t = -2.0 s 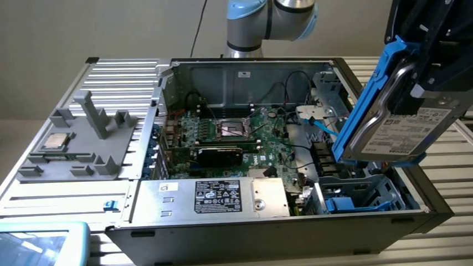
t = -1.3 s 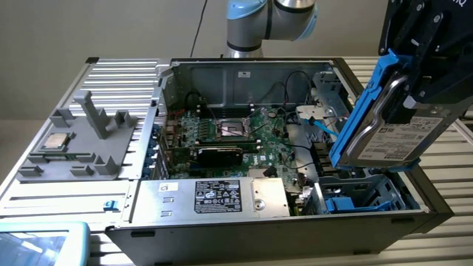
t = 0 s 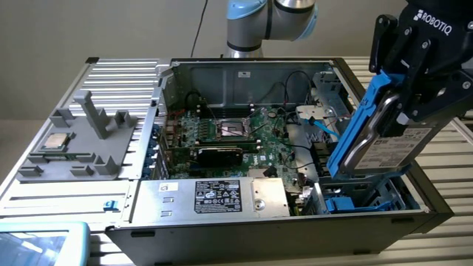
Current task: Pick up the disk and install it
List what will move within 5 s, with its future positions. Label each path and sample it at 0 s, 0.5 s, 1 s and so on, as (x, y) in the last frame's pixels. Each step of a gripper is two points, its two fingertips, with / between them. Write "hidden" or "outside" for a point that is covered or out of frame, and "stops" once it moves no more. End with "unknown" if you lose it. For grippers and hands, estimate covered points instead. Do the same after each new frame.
hard disk in blue caddy: (391, 129) (390, 132) (388, 137) (385, 141) (385, 142) (384, 144) stops
gripper: (377, 115)/(389, 131) (376, 118)/(388, 135) (373, 123)/(384, 140) (370, 129)/(381, 146) (369, 131)/(380, 147) (368, 132)/(380, 148) (367, 133)/(378, 150) (368, 135)/(378, 152) (367, 136)/(377, 153) stops

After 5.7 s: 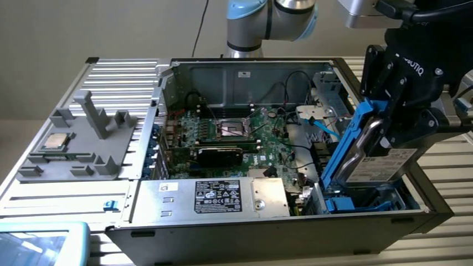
hard disk in blue caddy: (381, 146) (380, 147) (379, 148) (379, 148) (378, 149) (377, 150) (377, 151) (376, 152) stops
gripper: (366, 134)/(376, 151) (364, 134)/(374, 151) (364, 134)/(374, 151) (365, 136)/(374, 153) (365, 137)/(374, 154) (365, 138)/(374, 155) (365, 139)/(374, 156) (363, 141)/(373, 158) (363, 142)/(372, 159) stops

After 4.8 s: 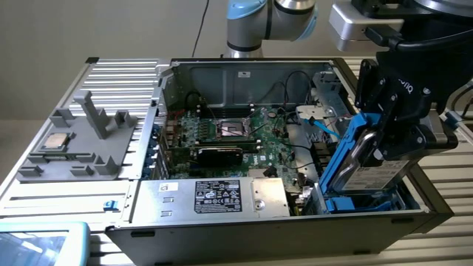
hard disk in blue caddy: (375, 154) (374, 154) (374, 155) (373, 155) (373, 156) (373, 156) (373, 156) (372, 156) (371, 157) (369, 158) (366, 162)

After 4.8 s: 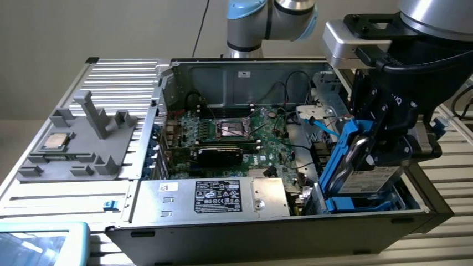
hard disk in blue caddy: (368, 158) (363, 169) (359, 180) (354, 191) (349, 202) (347, 206) stops
gripper: (355, 148)/(363, 165) (354, 149)/(362, 166) (353, 148)/(362, 168) (352, 142)/(366, 173) (358, 141)/(374, 173) (359, 140)/(375, 173) (359, 140)/(375, 172) (359, 140)/(375, 172) (364, 140)/(380, 172) (369, 139)/(386, 171) (371, 138)/(388, 170)

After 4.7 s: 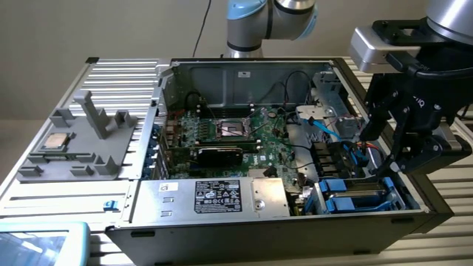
gripper: (369, 139)/(386, 171) (374, 137)/(392, 169) (379, 135)/(396, 165) (379, 135)/(396, 164) (377, 131)/(392, 160) (377, 131)/(392, 159) (375, 130)/(390, 157) (373, 129)/(387, 156) stops

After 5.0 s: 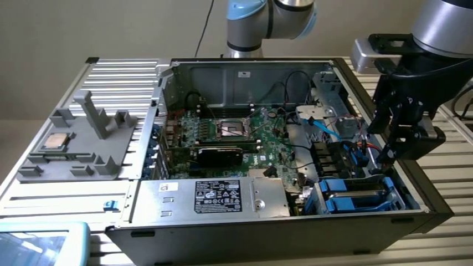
gripper: (375, 132)/(385, 158) (370, 133)/(379, 160) (364, 134)/(372, 161) (363, 136)/(369, 162) (363, 136)/(368, 162) (365, 137)/(367, 162) (364, 136)/(366, 162) (363, 136)/(365, 161) (363, 137)/(363, 160) (362, 142)/(362, 155) (362, 142)/(362, 154)

